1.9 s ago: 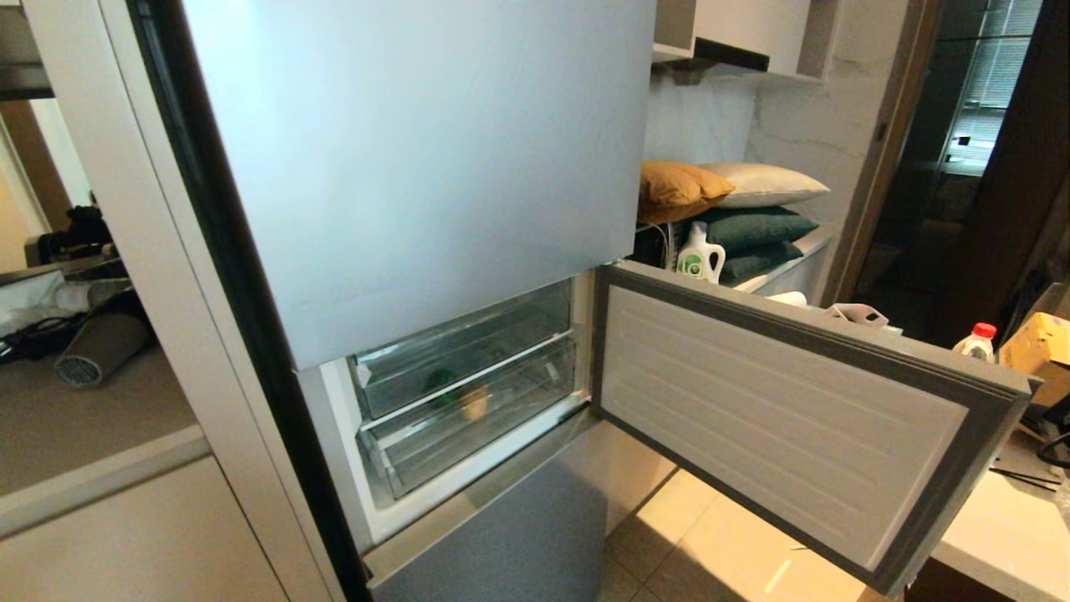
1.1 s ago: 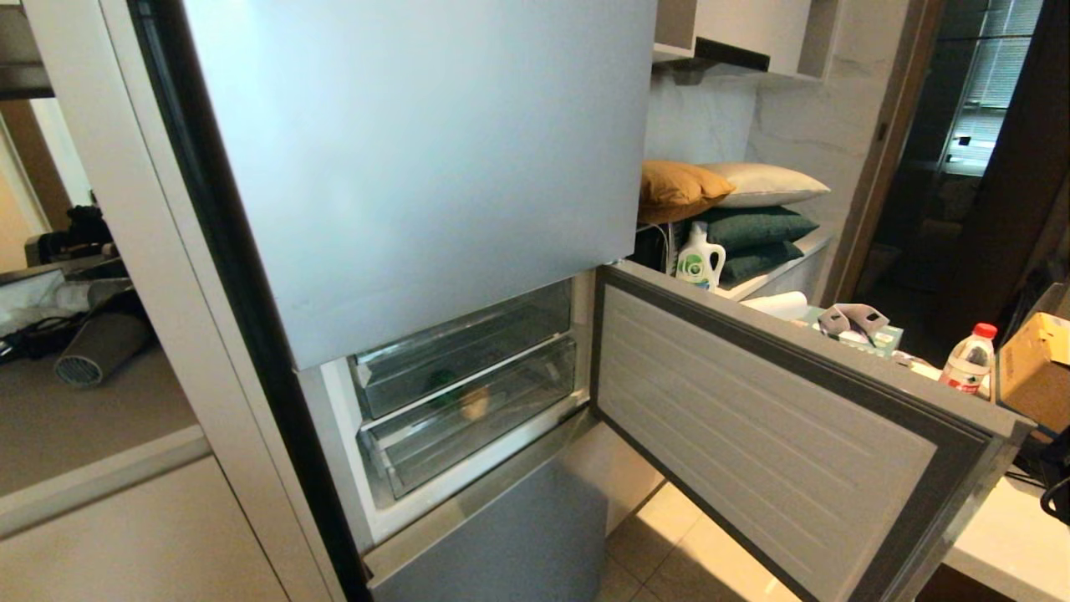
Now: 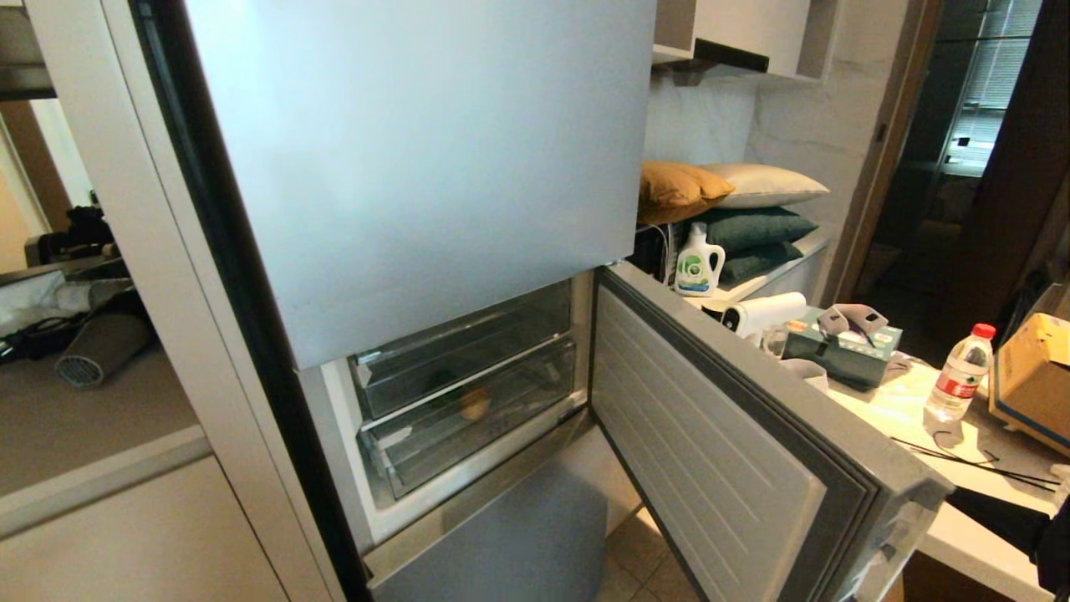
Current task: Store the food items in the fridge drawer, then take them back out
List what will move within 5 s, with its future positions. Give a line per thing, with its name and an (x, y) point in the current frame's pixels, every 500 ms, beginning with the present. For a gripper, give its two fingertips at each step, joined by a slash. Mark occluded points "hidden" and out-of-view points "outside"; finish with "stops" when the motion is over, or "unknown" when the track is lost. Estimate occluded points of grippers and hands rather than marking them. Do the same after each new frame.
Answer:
silver middle fridge door: (754, 468) (724, 474) (690, 478) (618, 476) (524, 463) (487, 433) (471, 410) stops
robot's right gripper: (950, 484)/(950, 485) (864, 470)/(864, 470) (753, 469)/(754, 469) (633, 418)/(635, 418) (530, 426)/(532, 425) (469, 398)/(471, 398) (458, 389)/(459, 389) (476, 418)/(478, 417) (655, 399)/(657, 398) (1051, 436)/(1054, 435) outside

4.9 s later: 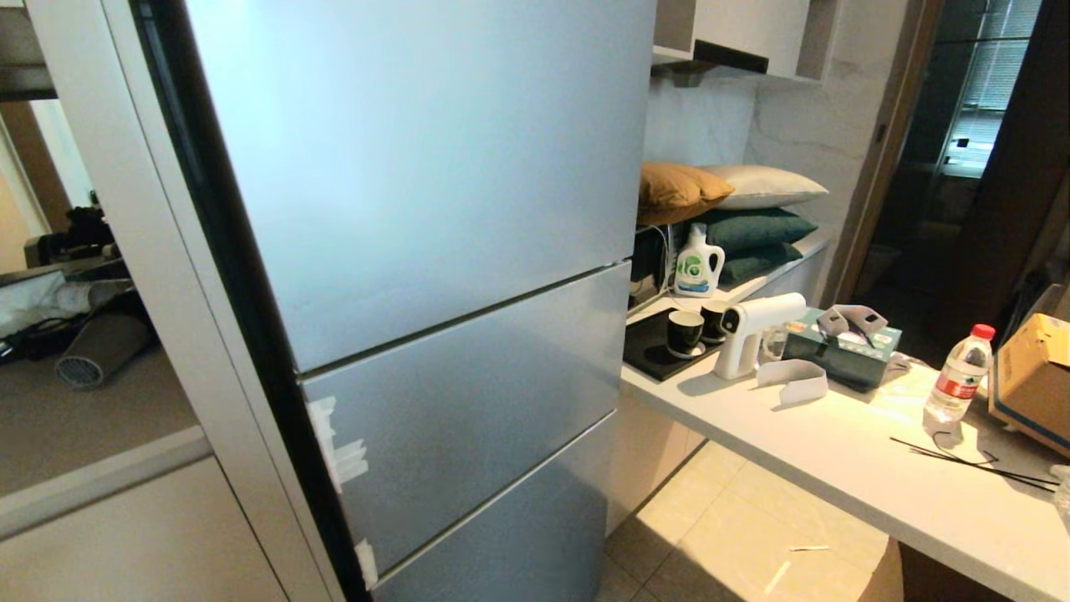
silver middle fridge door: (471, 410) (471, 410) (471, 410) (471, 410) (471, 407) (469, 396) (465, 381) (461, 370) stops
robot's left gripper: outside outside outside outside outside outside outside outside outside (94, 500)/(98, 500) (231, 368)/(234, 367)

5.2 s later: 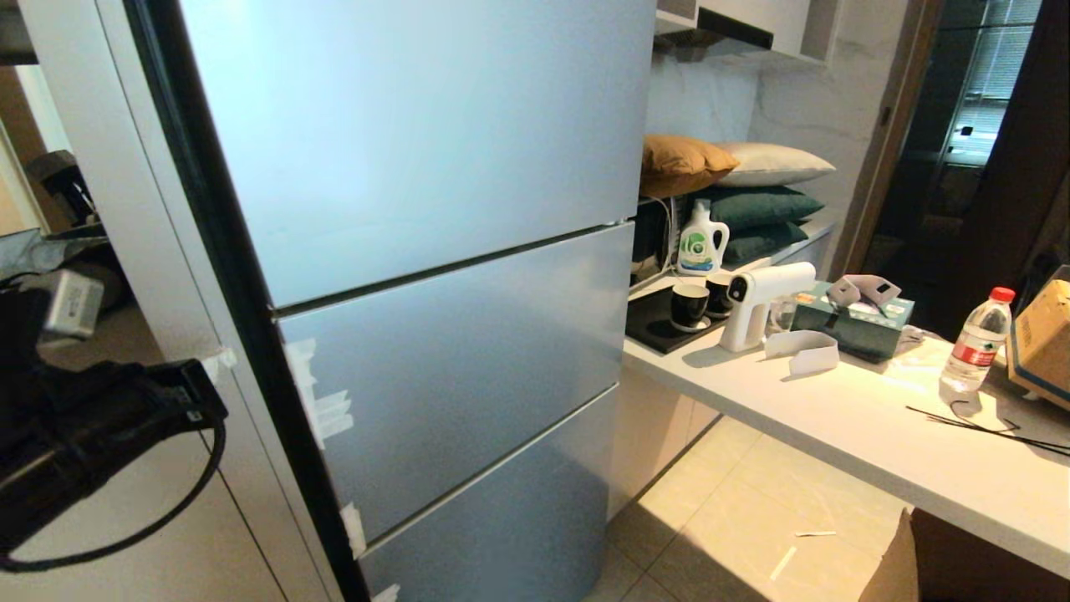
silver middle fridge door: (461, 370) (461, 370) (461, 370) (461, 370) (461, 370) (463, 372) (469, 382) (476, 392) (475, 391) (464, 373) (461, 370)
robot's left gripper: (223, 349)/(227, 348) (223, 343)/(226, 343) (253, 343)/(255, 342) (273, 343)/(276, 342) (289, 352)/(291, 351) (306, 360)/(309, 360) (330, 369)/(332, 369) (332, 401)/(334, 401) (352, 447)/(355, 448) (320, 411)/(322, 411) (248, 363)/(252, 363)

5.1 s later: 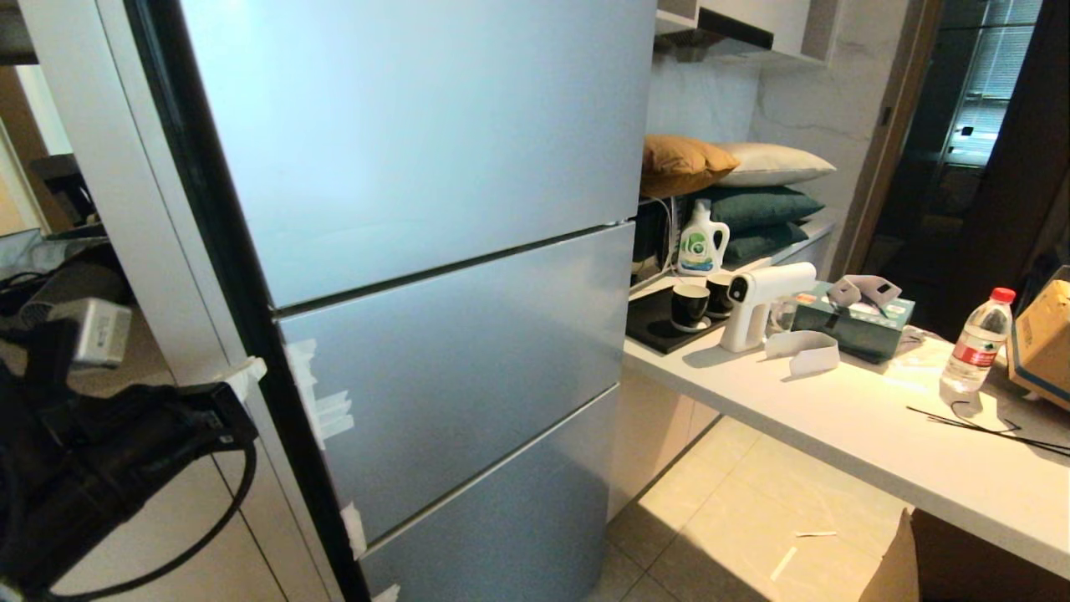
silver middle fridge door: (461, 370) (461, 370) (461, 370) (461, 370) (461, 370) (463, 372) (469, 380) (473, 386) (479, 393) (490, 400) (501, 405)
robot's left gripper: (258, 360)/(261, 359) (288, 341)/(291, 341) (279, 351)/(282, 351) (261, 341)/(264, 341) (276, 342)/(279, 342) (301, 362)/(303, 362) (317, 372)/(320, 372) (331, 393)/(333, 393) (349, 397)/(352, 397) (376, 403)/(379, 404) (404, 413)/(407, 414)

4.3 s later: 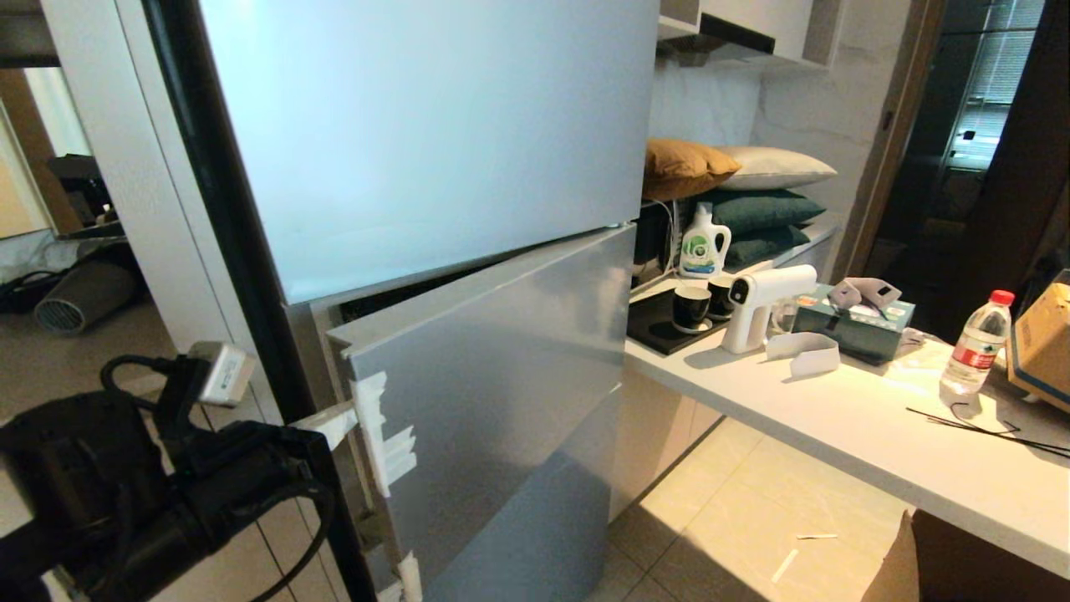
silver middle fridge door: (487, 398) (497, 403) (508, 409) (519, 415) (554, 425) (647, 436) (732, 431) (785, 419) (805, 407) (814, 399) (818, 396)
robot's left gripper: (368, 401)/(371, 402) (394, 409)/(397, 410) (413, 416)/(416, 417) (434, 436)/(436, 437) (444, 479)/(447, 481) (449, 471)/(452, 473) (396, 421)/(399, 422) (225, 419)/(229, 419) (35, 545)/(40, 544) outside outside

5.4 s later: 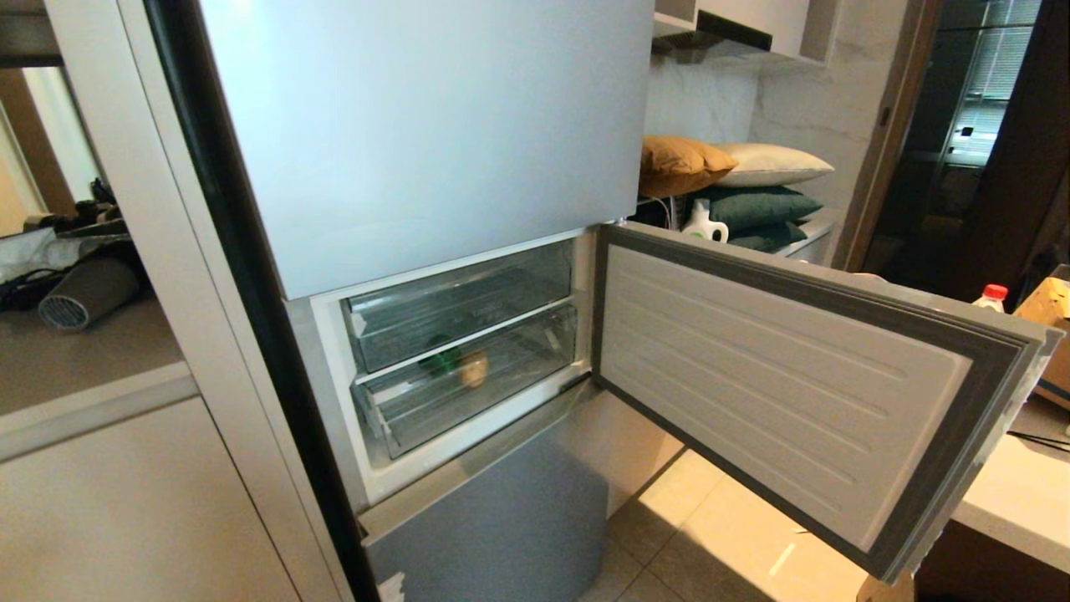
silver middle fridge door: (818, 396) (818, 396) (829, 400) (918, 426) (982, 446) (995, 426) (1000, 384) (1003, 355) stops

